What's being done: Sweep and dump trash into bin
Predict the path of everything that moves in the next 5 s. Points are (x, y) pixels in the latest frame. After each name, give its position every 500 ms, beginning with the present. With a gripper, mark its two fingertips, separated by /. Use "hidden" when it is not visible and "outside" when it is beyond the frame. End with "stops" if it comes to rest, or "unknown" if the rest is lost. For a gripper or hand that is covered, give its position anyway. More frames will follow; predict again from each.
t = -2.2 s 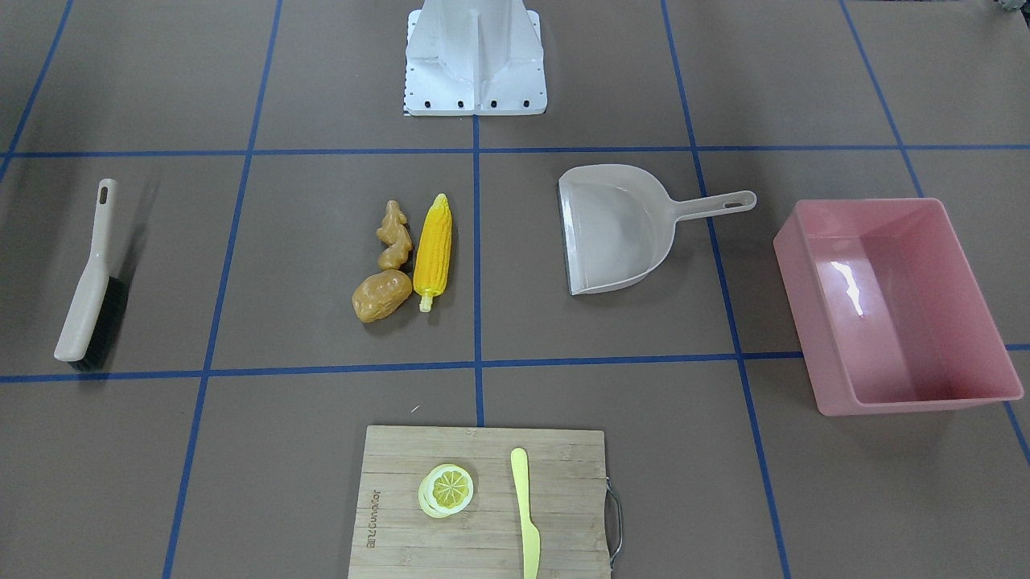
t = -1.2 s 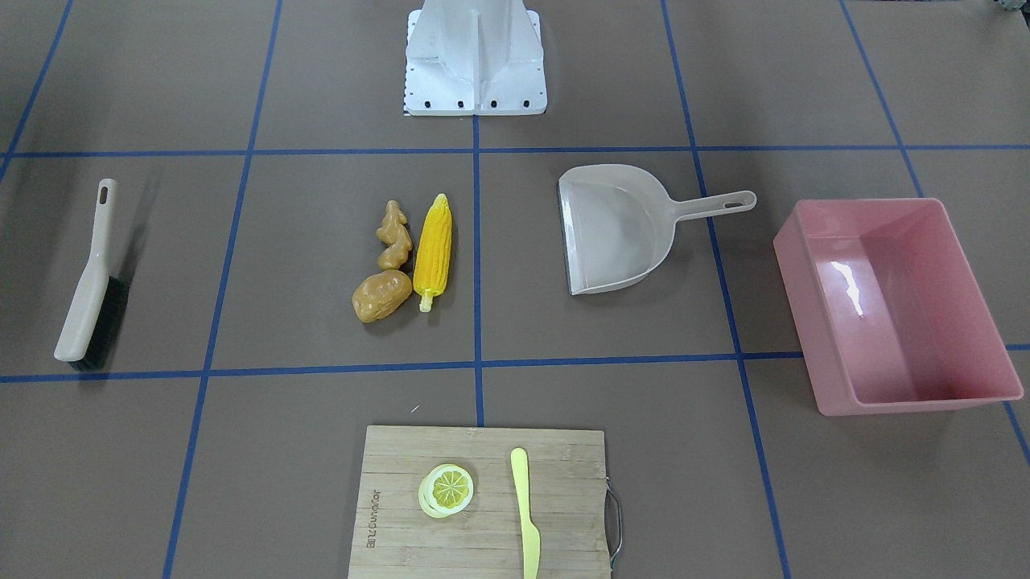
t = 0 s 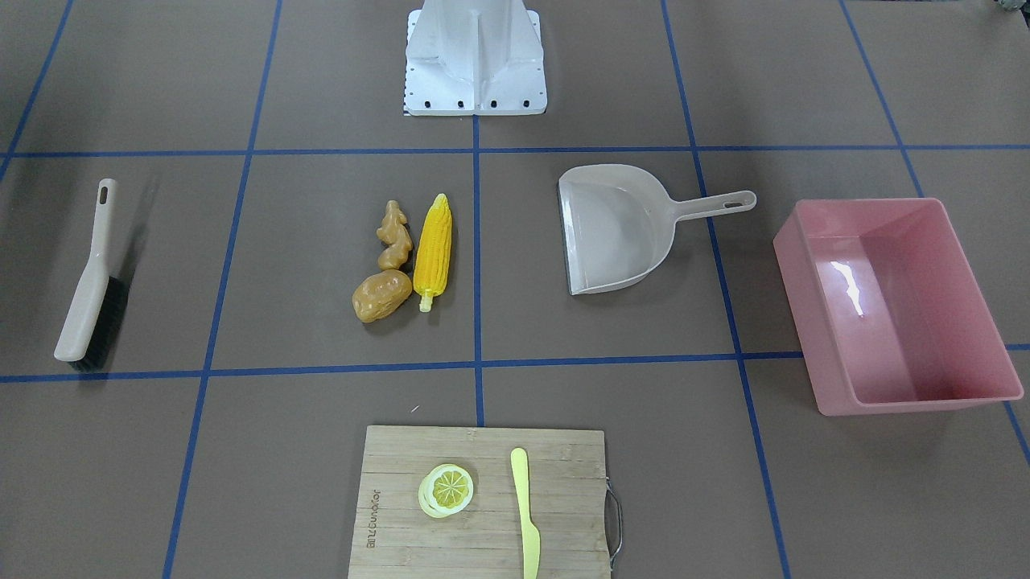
robot's left gripper: outside outside outside (956, 222)/(882, 186) (808, 238)/(758, 190) (725, 223)/(692, 174) (729, 215)/(702, 168) (707, 208)/(686, 163) (702, 211)/(686, 167) (709, 223)/(693, 179) (711, 236)/(696, 193)
robot's right gripper: outside outside outside (27, 218)/outside (96, 212)/(31, 209) (100, 220)/(37, 217) (119, 222)/(57, 219) (134, 219)/(75, 217) (137, 219)/(86, 218) (124, 221)/(105, 220) (125, 221)/(108, 221)

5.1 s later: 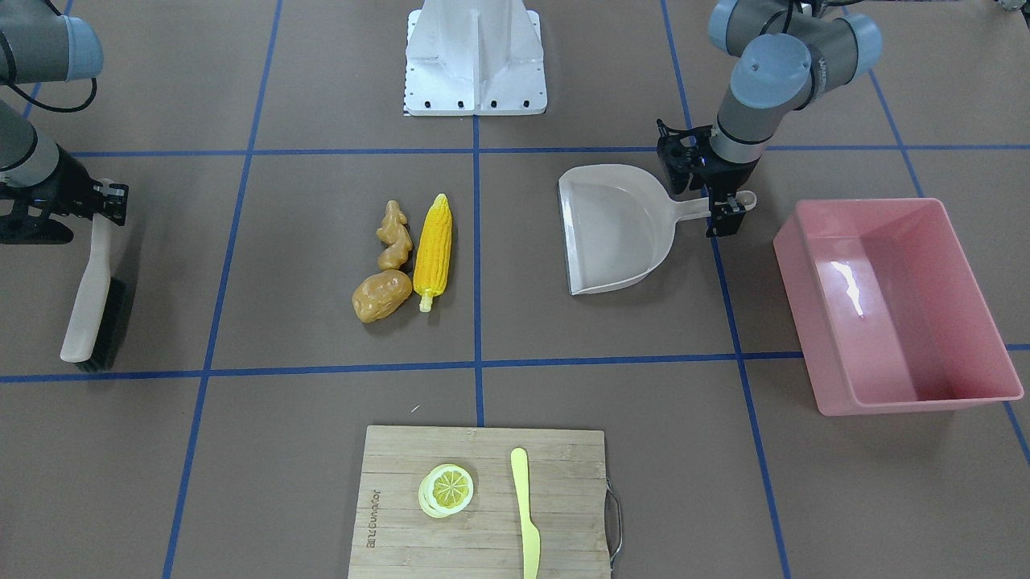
white brush with black bristles: (93, 296) (117, 304) (139, 313) (161, 321) (167, 314) (166, 301) (188, 285) (231, 267) (274, 251) (300, 254) (311, 264)
white dustpan: (624, 225) (627, 228) (635, 227) (645, 226) (616, 230) (570, 238) (543, 242) (532, 244) (521, 246) stops
robot's left gripper: (711, 237)/(696, 194) (708, 239)/(697, 208) (722, 232)/(717, 217) (738, 224)/(732, 207) (709, 225)/(702, 208) (662, 241)/(657, 223) (625, 240)/(621, 223) (613, 239)/(610, 222) (606, 244)/(603, 228) stops
robot's right gripper: (126, 221)/(109, 221) (144, 228)/(127, 228) (174, 238)/(157, 240) (189, 244)/(172, 246) (175, 230)/(158, 234) (171, 215)/(155, 220) (176, 223)/(161, 231) (216, 203)/(202, 206) (288, 165)/(276, 169) (315, 168)/(304, 174) (355, 198)/(344, 203)

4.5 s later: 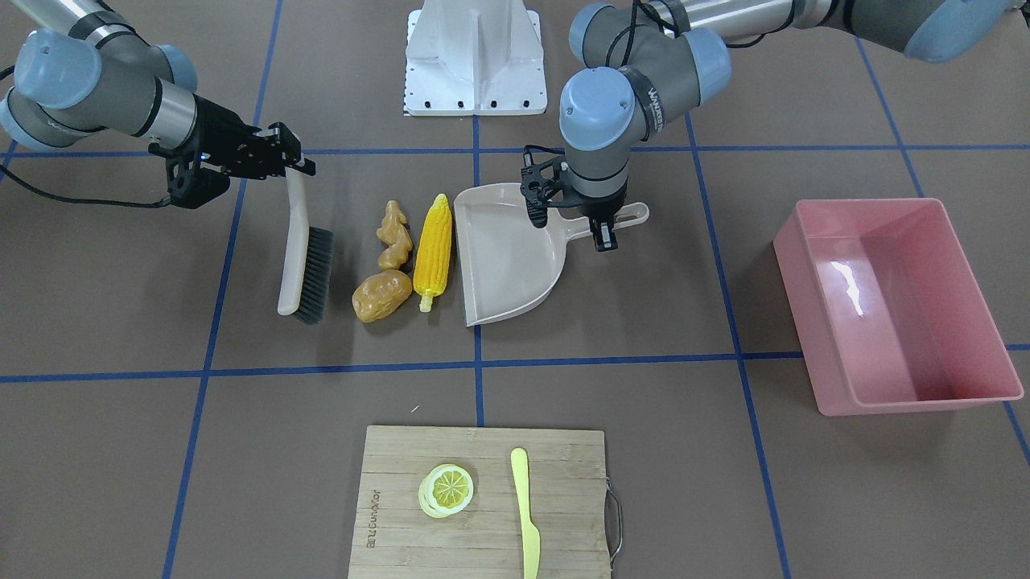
white brush with black bristles: (301, 254) (312, 265) (322, 275) (332, 279) (340, 262) (349, 245) (361, 234) (378, 230) (415, 233) (441, 228) (457, 227)
yellow corn cob: (433, 251) (434, 251) (434, 251) (435, 251) (435, 251) (435, 251) (439, 251) (447, 251) (476, 249) (497, 243) (514, 239)
ginger root: (393, 236) (393, 236) (393, 236) (393, 236) (393, 236) (394, 236) (401, 236) (414, 235) (446, 238) (468, 238) (486, 239)
brown potato: (381, 296) (384, 297) (386, 297) (388, 298) (388, 298) (388, 298) (391, 299) (398, 302) stops
robot's right gripper: (317, 169)/(306, 175) (356, 198)/(345, 203) (351, 207)/(340, 212) (347, 202)/(336, 206) (349, 181)/(337, 186) (357, 165)/(346, 170) (370, 159)/(358, 164) (392, 157)/(380, 162) (427, 156)/(415, 161) (452, 150)/(440, 156) (474, 143)/(461, 147)

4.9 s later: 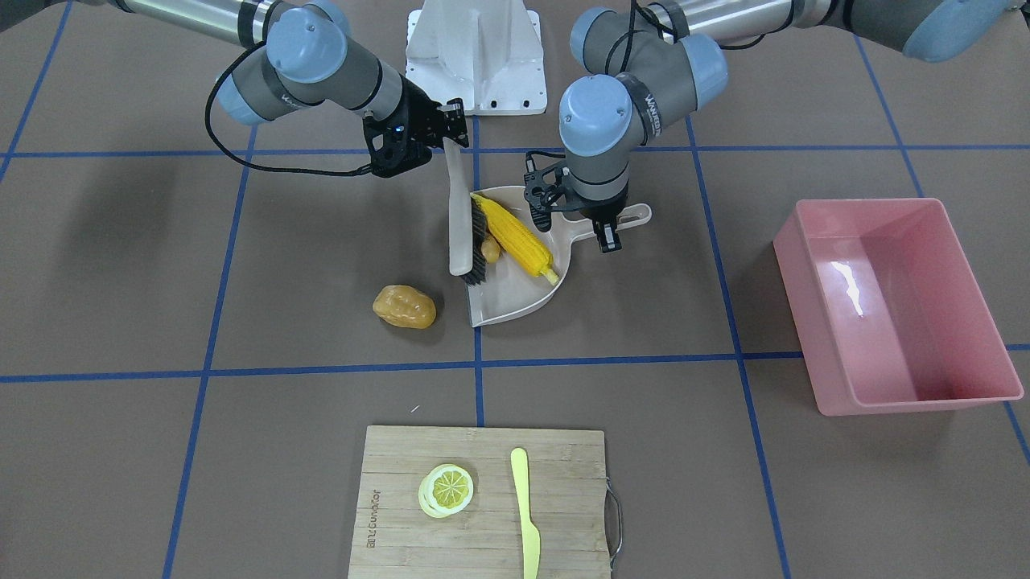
white brush with black bristles: (463, 224) (420, 246) (377, 269) (352, 283) (341, 289) (330, 295) (348, 290) (392, 276) (418, 267) (434, 261) (448, 255)
yellow corn cob: (515, 238) (509, 242) (503, 246) (500, 248) (500, 249) (500, 249) (500, 250) (498, 251) (500, 249) (506, 247) (511, 246)
ginger root: (488, 238) (477, 245) (467, 252) (462, 256) (462, 256) (462, 256) (462, 256) (462, 257) (465, 255) (469, 250) (474, 247)
brown potato: (404, 307) (404, 307) (404, 307) (404, 307) (404, 307) (404, 307) (416, 304) (440, 297) (459, 294) (476, 293) (492, 294)
robot's right gripper: (471, 143)/(458, 148) (468, 147)/(454, 152) (390, 181)/(376, 185) (333, 193)/(320, 198) (343, 186)/(331, 193) (312, 221)/(300, 230) (338, 209)/(326, 217) (379, 199)/(367, 207) (405, 191)/(392, 198) (421, 183)/(409, 190) (436, 181)/(423, 188)

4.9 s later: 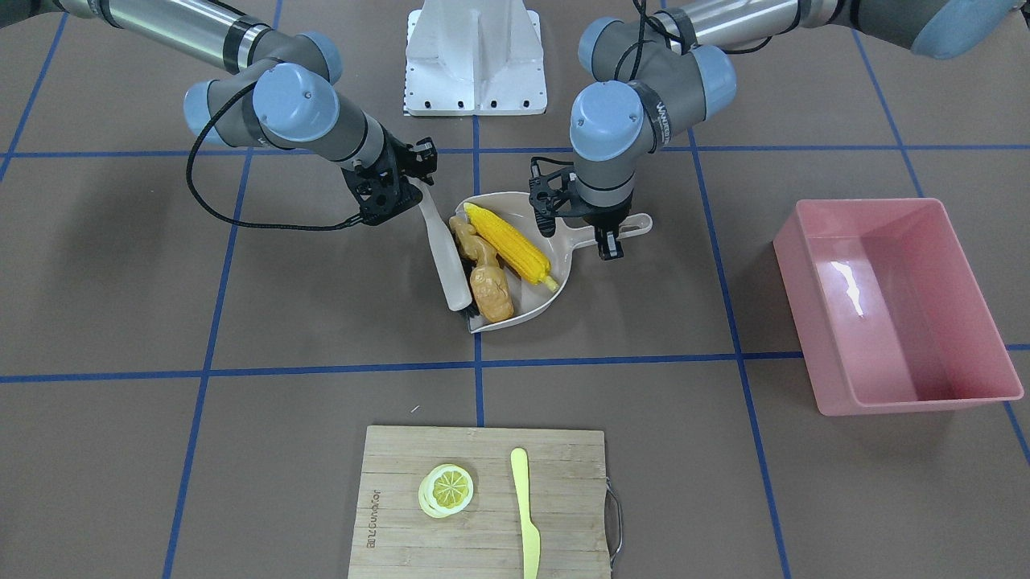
white brush with black bristles: (447, 256) (449, 249) (450, 243) (446, 240) (427, 244) (353, 269) (280, 295) (157, 304) (94, 306) (81, 307) (73, 307)
white dustpan: (523, 257) (528, 266) (532, 276) (536, 282) (540, 287) (545, 293) (550, 299) (607, 312) (711, 320) (831, 323) (940, 320)
yellow corn cob: (510, 244) (515, 254) (521, 264) (524, 270) (526, 274) (531, 279) (536, 283) (590, 291) (690, 296) (806, 298) (913, 297)
ginger root: (473, 246) (476, 251) (480, 255) (481, 262) (482, 270) (487, 275) (491, 281) (546, 295) (652, 310) (777, 322) (891, 328)
brown potato: (491, 293) (501, 299) (512, 304) (520, 310) (527, 315) (539, 323) (552, 331) (621, 346) (740, 355) (873, 357) (988, 359)
robot's left gripper: (605, 256)/(601, 240) (606, 264)/(601, 248) (611, 273)/(606, 257) (619, 284)/(614, 268) (619, 288)/(614, 272) (617, 289)/(610, 273) (625, 296)/(618, 279) (686, 305)/(675, 287) (770, 295)/(756, 277) (891, 293)/(871, 274) (984, 277)/(961, 262)
robot's right gripper: (435, 181)/(422, 188) (441, 177)/(428, 184) (444, 165)/(430, 171) (438, 156)/(424, 162) (431, 157)/(417, 163) (421, 158)/(406, 163) (339, 186)/(322, 190) (189, 214)/(169, 213) (124, 216)/(105, 216) (105, 229)/(87, 229) (108, 225)/(91, 225)

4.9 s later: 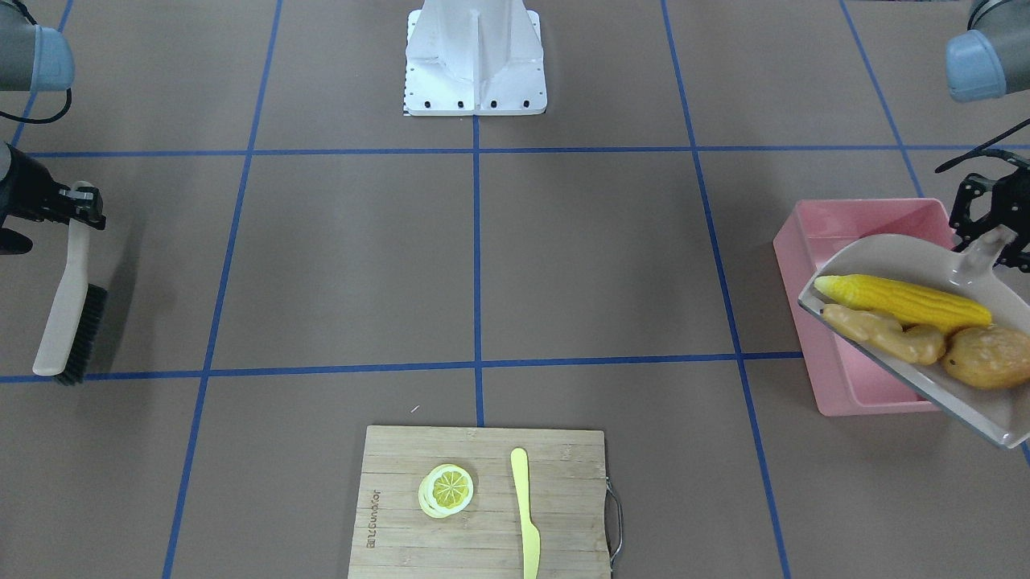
white brush with black bristles: (71, 307) (83, 306) (95, 304) (100, 289) stops
white dustpan: (935, 325) (973, 290) (1007, 257) (1000, 247) (993, 244) (986, 243) (977, 242) (965, 236) (955, 232) (961, 233) (955, 224)
yellow corn cob: (906, 301) (953, 271) (996, 243) (989, 229) (981, 225) (973, 224) (964, 223) (951, 219) (939, 217) (945, 236) (927, 250)
ginger root: (884, 333) (935, 300) (981, 269) (973, 254) (961, 248) (948, 246) (934, 243) (916, 239) (897, 237) (856, 277) (849, 288)
brown potato: (988, 359) hidden hidden (1028, 280) (1026, 277) (1020, 273) (1011, 270) (995, 267) (980, 266) (974, 283) (955, 310)
robot's left gripper: (973, 280)/(950, 265) outside/(1025, 237) outside outside outside outside outside/(1028, 198) outside/(1025, 193) outside outside outside
robot's right gripper: (106, 225)/(89, 226) (118, 225)/(101, 225) (124, 226)/(103, 227) (142, 225)/(91, 229) (136, 226)/(76, 231) (67, 250)/(1, 255) outside outside outside outside outside

